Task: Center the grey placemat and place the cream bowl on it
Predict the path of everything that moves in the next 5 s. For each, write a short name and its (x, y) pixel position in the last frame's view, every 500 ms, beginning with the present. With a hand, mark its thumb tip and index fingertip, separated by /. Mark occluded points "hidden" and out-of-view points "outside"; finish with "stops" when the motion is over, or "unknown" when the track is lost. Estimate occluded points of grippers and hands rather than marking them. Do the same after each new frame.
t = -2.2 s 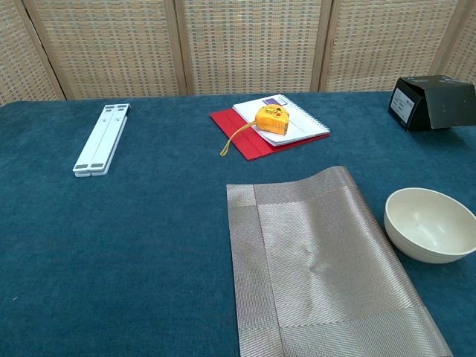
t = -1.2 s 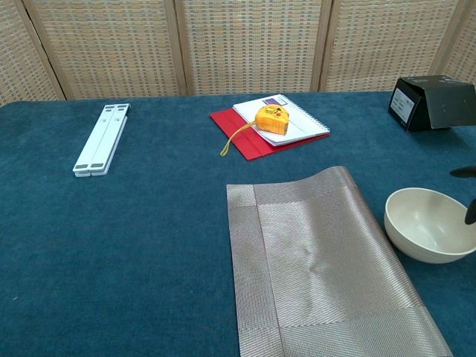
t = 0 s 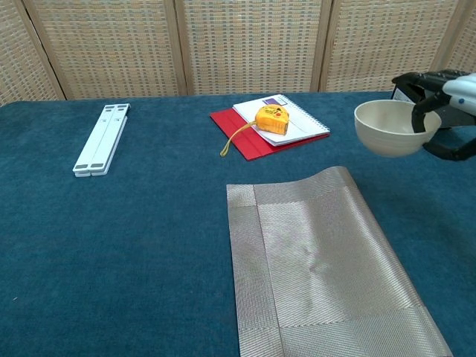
cream bowl: (397, 128) (396, 116) (390, 131) (396, 133) stops
grey placemat: (323, 268) (323, 268) (323, 268) (323, 268) (323, 268) (323, 268) (323, 268) (323, 268) (323, 268) (335, 267) (361, 266)
right robot hand: (425, 146)/(419, 131) (414, 126)/(409, 112) (400, 150)/(375, 125) (350, 188)/(299, 153) (287, 228)/(241, 219) (279, 252)/(242, 248) (271, 265)/(238, 264) (268, 270)/(241, 269) (259, 276)/(234, 275) (260, 273)/(242, 272) (284, 257)/(276, 256)

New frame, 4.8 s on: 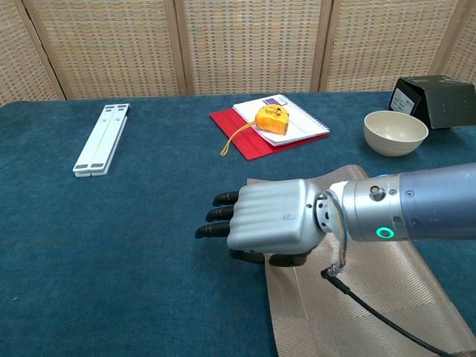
grey placemat: (353, 266) (375, 265) (376, 264) (382, 256) (393, 242) (395, 250) (396, 256) stops
left robot hand: outside outside outside outside outside outside outside outside (138, 182)/(210, 111) (216, 230)/(296, 185) (258, 257)/(339, 226)
right robot hand: (271, 261)/(263, 260) (303, 251)/(296, 251) (316, 234)/(310, 234) (382, 187)/(378, 186) (475, 140)/(475, 136) outside outside outside outside outside outside

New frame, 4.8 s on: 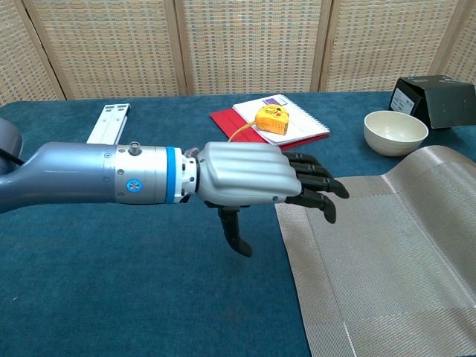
grey placemat: (396, 256) (396, 256) (396, 256) (401, 255) (407, 251) (411, 249) (412, 248) (379, 246) (344, 247) (307, 256) (287, 258)
left robot hand: (249, 254)/(332, 220) (270, 262)/(351, 234) (285, 266)/(363, 242) (298, 262)/(368, 245) (312, 254)/(363, 244) (323, 248)/(328, 248) (326, 245)/(332, 245) (273, 225)/(280, 225) (219, 214)/(227, 214) (163, 236)/(171, 237) (140, 239)/(149, 240)

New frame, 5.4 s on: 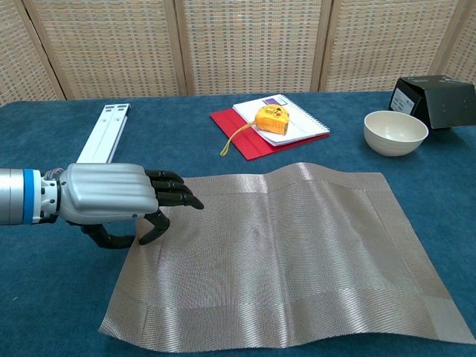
cream bowl: (396, 133) (396, 133) (396, 133) (396, 133) (392, 132) (385, 129) (364, 113) (286, 158) (276, 205) (276, 216) (278, 220)
left robot hand: (134, 241)/(142, 242) (99, 190)/(180, 126) outside outside outside outside outside outside outside outside outside
right robot hand: outside outside outside (437, 168)/(404, 120) (424, 158)/(401, 125) (401, 141)/(397, 132) (385, 121)/(382, 111) (323, 165)/(315, 155) (314, 216)/(306, 207) (346, 237)/(301, 184) outside

